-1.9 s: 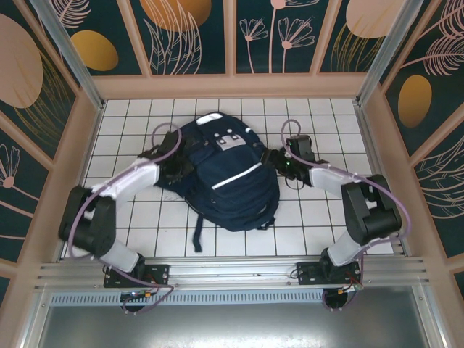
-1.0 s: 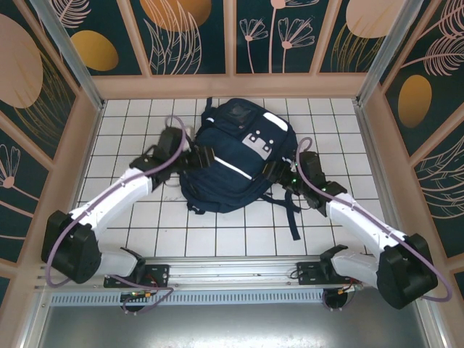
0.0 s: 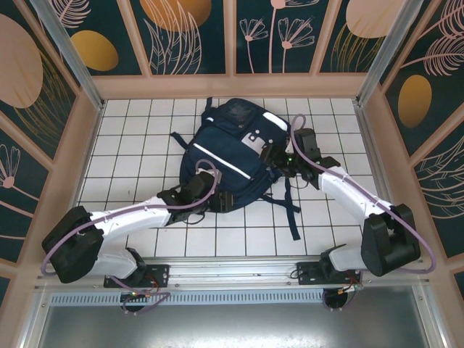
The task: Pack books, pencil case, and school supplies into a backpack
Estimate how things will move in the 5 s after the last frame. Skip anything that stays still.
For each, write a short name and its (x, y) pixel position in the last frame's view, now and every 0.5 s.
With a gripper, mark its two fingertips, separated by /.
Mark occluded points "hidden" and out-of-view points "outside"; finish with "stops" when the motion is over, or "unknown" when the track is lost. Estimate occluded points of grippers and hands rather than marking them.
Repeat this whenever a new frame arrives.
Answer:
navy blue backpack: (235, 154) (228, 146) (230, 143) (228, 141) (223, 139) (221, 138) (221, 136) stops
robot's left gripper: (220, 197)/(230, 197) (202, 171)/(213, 169) (191, 162)/(202, 158) (194, 163)/(203, 159) (194, 164)/(204, 159) (211, 190)/(222, 187) (210, 179)/(223, 177) (218, 175)/(231, 174) (219, 172)/(224, 172) (216, 174)/(217, 174) (210, 175)/(211, 175)
robot's right gripper: (261, 156)/(273, 162) (254, 151)/(266, 154) (243, 145)/(252, 147) (234, 143)/(238, 144) (231, 135)/(231, 135) (232, 129)/(232, 129) (235, 125)/(235, 126) (236, 122)/(236, 122) (237, 122)/(237, 122) (240, 123)/(240, 123) (242, 125)/(242, 125)

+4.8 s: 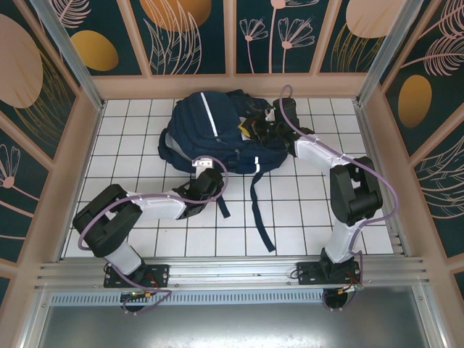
robot's left gripper: (213, 176)/(214, 176) (205, 175)/(205, 175) (206, 175)/(206, 175) (215, 180)/(219, 180) (201, 188)/(211, 189) (203, 183)/(212, 184) (205, 181)/(206, 181) (210, 182)/(211, 183) (212, 184)/(212, 184) (212, 185)/(212, 185) (208, 184)/(209, 184)
robot's right gripper: (241, 125)/(241, 125) (243, 129)/(243, 129) (244, 125)/(252, 132) (250, 164)/(258, 172) (241, 165)/(250, 172) (238, 167)/(247, 173) (237, 171)/(244, 176) (221, 180)/(230, 190) (221, 172)/(227, 182) (224, 176)/(224, 177) (229, 178)/(229, 179)

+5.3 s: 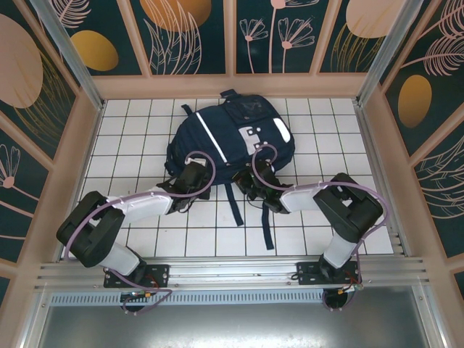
navy blue backpack: (231, 139) (241, 139) (243, 134) (241, 132) (244, 132) (245, 132) (245, 133) (246, 134) (247, 135) (250, 137) (250, 139)
robot's left gripper: (205, 182)/(205, 182) (209, 181)/(209, 181) (218, 178)/(219, 179) (226, 178)/(227, 178) (236, 180)/(237, 180) (235, 179)/(235, 179) (227, 174)/(227, 174) (222, 174)/(222, 174) (222, 174)/(222, 174) (225, 174)/(226, 174) (226, 178)/(226, 178)
robot's right gripper: (235, 177)/(235, 178) (257, 169)/(258, 170) (269, 156)/(271, 157) (264, 151)/(275, 159) (241, 164)/(249, 173) (244, 169)/(244, 169) (246, 167)/(246, 167) (250, 168)/(250, 168) (261, 166)/(261, 166) (277, 165)/(277, 165) (300, 155)/(309, 162)

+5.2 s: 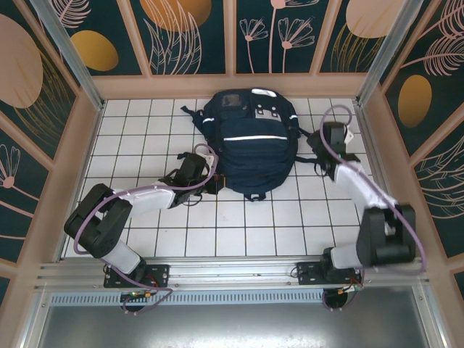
navy blue backpack: (249, 140) (245, 141) (231, 144) (228, 144) (228, 144) (228, 144) (228, 143) (230, 142) (232, 141) stops
robot's left gripper: (224, 180)/(224, 180) (231, 186)/(232, 186) (239, 193)/(239, 193) (246, 186)/(246, 186) (245, 186)/(246, 187) (246, 186)/(247, 186) (246, 186)/(246, 186) (240, 184)/(240, 184) (224, 179)/(225, 179) (214, 174)/(214, 174) (202, 169)/(214, 165)
robot's right gripper: (315, 137)/(325, 147) (289, 128)/(297, 134) (266, 130)/(277, 135) (271, 175)/(276, 182) (268, 172)/(272, 177) (263, 182)/(268, 190) (257, 188)/(259, 191) (265, 183)/(265, 183) (276, 179)/(276, 179) (278, 179)/(278, 180) (274, 185)/(274, 185)

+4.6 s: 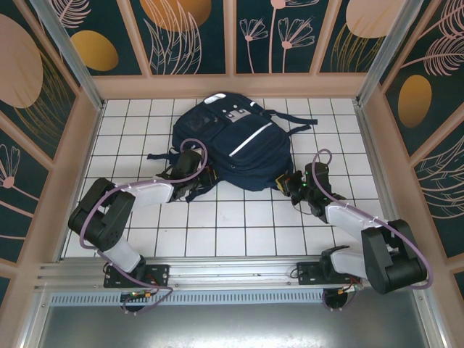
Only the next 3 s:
navy blue backpack: (233, 141) (234, 145) (227, 152) (219, 158) (215, 162) stops
robot's left gripper: (212, 173)/(213, 173) (198, 163)/(212, 160) (166, 154)/(192, 151) (161, 154)/(187, 152) (143, 148)/(170, 142) (113, 176)/(138, 166) (122, 161)/(147, 156)
robot's right gripper: (278, 180)/(278, 180) (271, 188)/(271, 188) (224, 214)/(224, 214) (197, 218)/(206, 217) (225, 166)/(250, 159) (317, 148)/(344, 154) (323, 164)/(347, 170)

